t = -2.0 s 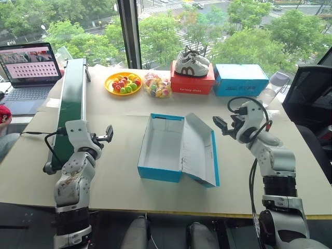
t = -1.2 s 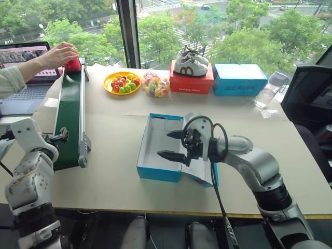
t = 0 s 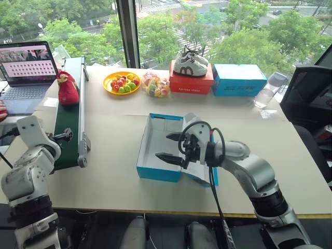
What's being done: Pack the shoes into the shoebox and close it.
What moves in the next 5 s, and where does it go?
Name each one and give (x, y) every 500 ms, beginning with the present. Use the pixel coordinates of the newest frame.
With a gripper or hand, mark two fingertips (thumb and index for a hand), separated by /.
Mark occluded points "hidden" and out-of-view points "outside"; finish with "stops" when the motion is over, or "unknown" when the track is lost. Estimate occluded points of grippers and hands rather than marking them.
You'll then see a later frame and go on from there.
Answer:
red shoe: (67, 90) (66, 106) (63, 123) (65, 127) (70, 119) (158, 97) (161, 98) (162, 98) (162, 110) (163, 138) (166, 145)
red shoe: (1, 112) (27, 105) (26, 105) (27, 108) (30, 106) (21, 101) (22, 106) (23, 109) (20, 110) (18, 110) (16, 111)
left gripper: (41, 128)/(69, 129) (41, 128)/(69, 129) (49, 128)/(75, 128) (54, 129)/(69, 131) (57, 121)/(72, 122) (149, 104)/(159, 102) (152, 105)/(164, 104) (153, 105)/(166, 104) (147, 115)/(161, 117) (137, 138)/(145, 145) (128, 140)/(134, 149)
right gripper: (155, 155)/(165, 136) (155, 155)/(165, 136) (155, 155)/(165, 136) (157, 151)/(169, 133) (159, 146)/(171, 129) (161, 90)/(170, 87) (163, 92)/(172, 89) (164, 93)/(172, 90) (165, 105)/(171, 101) (165, 133)/(170, 128) (167, 141)/(171, 136)
human hand: (7, 115)/(6, 108) (28, 110)/(35, 98) (33, 109)/(41, 100) (31, 115)/(37, 108) (31, 113)/(38, 107) (16, 118)/(27, 104) (18, 120)/(28, 109) (21, 121)/(28, 112) (21, 122)/(27, 113) (19, 123)/(25, 113) (16, 125)/(24, 113)

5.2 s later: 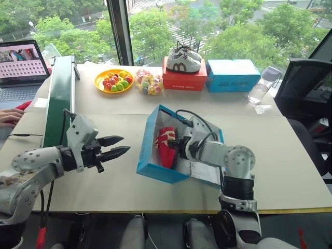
red shoe: (16, 111) (15, 100) (24, 68) (63, 62) (61, 75) (60, 89) (58, 103) (59, 118) (70, 120) (110, 106) (148, 93)
blue shoebox with hinged lid: (176, 147) (174, 149) (170, 150) (171, 149) (171, 149) (171, 149) (171, 149) (171, 149) (173, 148) (171, 148) (169, 148)
left gripper: (124, 138)/(130, 147) (107, 124)/(116, 130) (50, 112)/(68, 111) (34, 129)/(62, 129) (38, 130)/(65, 130) (41, 131)/(68, 132) (44, 132)/(71, 133) (49, 133)/(69, 135) (63, 127)/(79, 127) (103, 117)/(118, 116) (142, 108)/(156, 107)
right gripper: (168, 143)/(172, 137) (156, 132)/(157, 125) (136, 131)/(150, 110) (146, 157)/(154, 132) (145, 155)/(154, 131) (144, 152)/(154, 129) (143, 150)/(154, 128) (144, 149)/(154, 127) (146, 142)/(156, 122) (148, 118)/(157, 107) (149, 96)/(158, 94)
human hand: (16, 125)/(24, 113) (16, 111)/(23, 100) (28, 74)/(31, 64) (44, 55)/(43, 44) outside outside outside outside outside outside outside

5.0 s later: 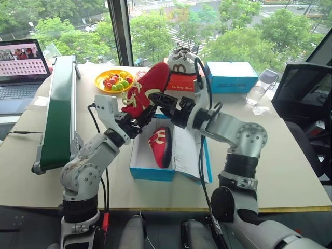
red shoe: (161, 147) (161, 147) (160, 147) (160, 147) (159, 148) (156, 150) (152, 152) stops
red shoe: (147, 92) (155, 101) (164, 92) (160, 101) (147, 129) (143, 151) (138, 155) stops
blue shoebox with hinged lid: (169, 148) (169, 148) (168, 148) (168, 148) (167, 149) (164, 151) (161, 153) stops
left gripper: (141, 107)/(155, 106) (149, 115)/(164, 115) (143, 124)/(159, 129) (118, 134)/(135, 144) (105, 142)/(121, 155) (110, 152)/(123, 168) (107, 149)/(120, 167) (109, 148)/(121, 166) (110, 149)/(123, 167) (112, 150)/(124, 168) (114, 149)/(126, 168)
right gripper: (149, 96)/(158, 94) (155, 94)/(163, 92) (167, 88)/(174, 84) (163, 95)/(170, 91) (150, 122)/(155, 116) (144, 144)/(148, 136) (138, 146)/(142, 138) (138, 121)/(141, 118) (138, 128)/(140, 125) (133, 141)/(136, 138) (149, 158)/(151, 155)

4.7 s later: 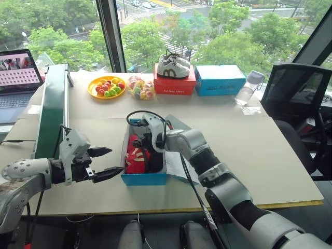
red shoe: (154, 152) (155, 151) (156, 151) (160, 148) (159, 148) (160, 148) (162, 147) (163, 147) (163, 147) hidden hidden
red shoe: (136, 157) (137, 156) (139, 156) (145, 154) (146, 155) (147, 156) (149, 155) (150, 154) (150, 154) hidden hidden
blue shoebox with hinged lid: (160, 153) (161, 152) (163, 152) (170, 148) (170, 147) (169, 148) (172, 147) (175, 146) (177, 145) (168, 145) (157, 148)
left gripper: (113, 150)/(125, 168) (115, 149)/(127, 167) (116, 148)/(128, 166) (116, 147)/(127, 166) (117, 146)/(127, 165) (117, 146)/(128, 164) (116, 146)/(128, 164) (117, 146)/(128, 164) (118, 145)/(129, 163) (115, 143)/(127, 162) (111, 142)/(123, 160)
right gripper: (132, 144)/(135, 141) (164, 171)/(166, 167) (183, 195)/(185, 191) (191, 177)/(193, 175) (202, 144)/(204, 142) (196, 144)/(199, 142) (190, 187)/(193, 185) (195, 172)/(198, 170) (201, 158)/(204, 156) (187, 152)/(190, 150) (163, 150)/(166, 148)

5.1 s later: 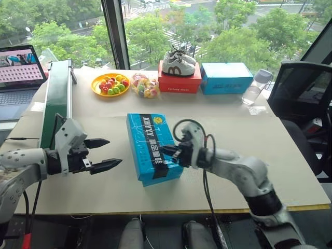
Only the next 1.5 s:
left gripper: (110, 142)/(122, 160) (113, 143)/(125, 161) (108, 137)/(124, 149) (99, 127)/(120, 130)
right gripper: (158, 149)/(161, 147) (139, 147)/(142, 145) (167, 131)/(170, 129) (211, 106)/(215, 104)

